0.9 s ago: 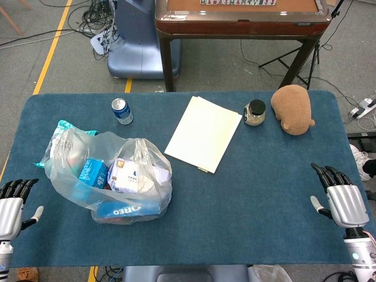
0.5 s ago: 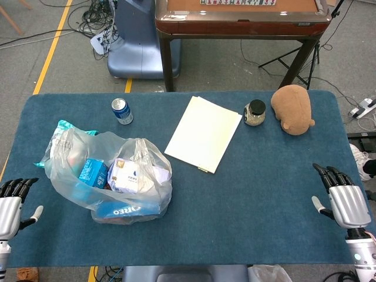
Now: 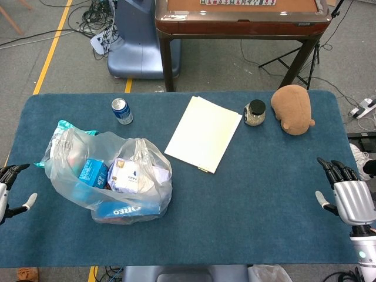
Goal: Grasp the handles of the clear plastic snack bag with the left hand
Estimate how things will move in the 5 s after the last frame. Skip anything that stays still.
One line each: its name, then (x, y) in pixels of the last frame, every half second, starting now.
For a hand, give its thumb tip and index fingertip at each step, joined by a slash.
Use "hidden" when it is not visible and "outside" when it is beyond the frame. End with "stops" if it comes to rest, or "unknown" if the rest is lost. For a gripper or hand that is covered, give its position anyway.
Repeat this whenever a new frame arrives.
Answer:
clear plastic bag of snacks: (113, 177) (113, 177) (113, 177) (115, 177) (119, 178) (124, 179) (129, 181) (133, 183) (135, 184) stops
left hand: (36, 194)/(29, 165) (42, 177)/(38, 150) (50, 181)/(60, 153) (62, 185)/(81, 156) (73, 186)/(98, 158) (82, 186)/(111, 160) (100, 181)/(126, 161) (110, 176)/(135, 160) (116, 176)/(142, 161) (127, 177)/(155, 162) (139, 177)/(169, 161)

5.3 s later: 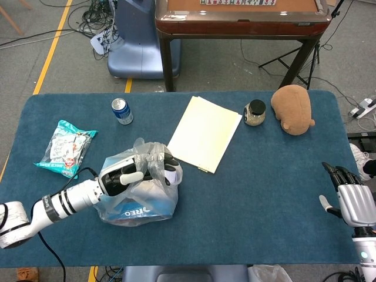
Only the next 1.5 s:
left hand: (143, 175)/(173, 157) (141, 178)/(169, 152) (135, 178)/(154, 160) (132, 176)/(139, 170)

